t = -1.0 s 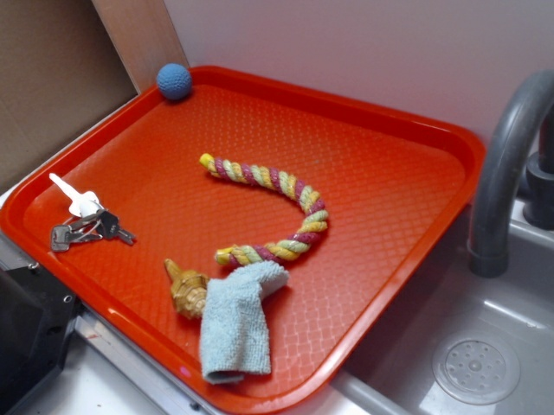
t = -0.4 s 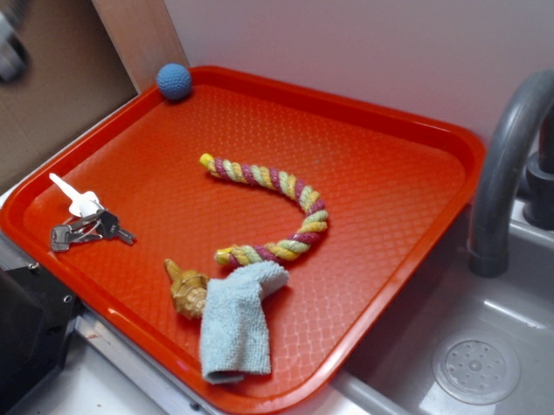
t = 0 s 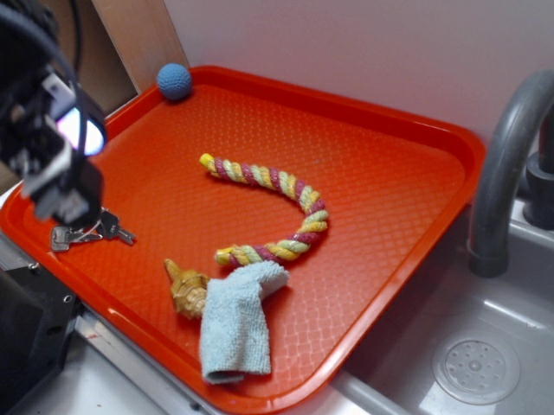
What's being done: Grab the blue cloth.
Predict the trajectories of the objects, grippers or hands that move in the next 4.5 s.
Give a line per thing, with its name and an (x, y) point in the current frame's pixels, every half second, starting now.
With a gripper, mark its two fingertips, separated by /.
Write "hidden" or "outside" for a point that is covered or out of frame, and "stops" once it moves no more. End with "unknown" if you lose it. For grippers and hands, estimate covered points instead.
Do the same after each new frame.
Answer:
light blue cloth: (239, 318) (239, 318) (239, 318) (239, 318) (233, 321) (232, 321) (231, 322) (234, 324) (189, 226) (143, 128)
robot's right gripper: (107, 139)/(103, 187) (128, 154)/(116, 207) (216, 210)/(218, 282) (292, 297)/(288, 385) (241, 269)/(241, 353) (203, 256)/(226, 326) (254, 316)/(288, 376) (256, 318)/(279, 356) (229, 276)/(240, 295) (155, 66)/(169, 72)

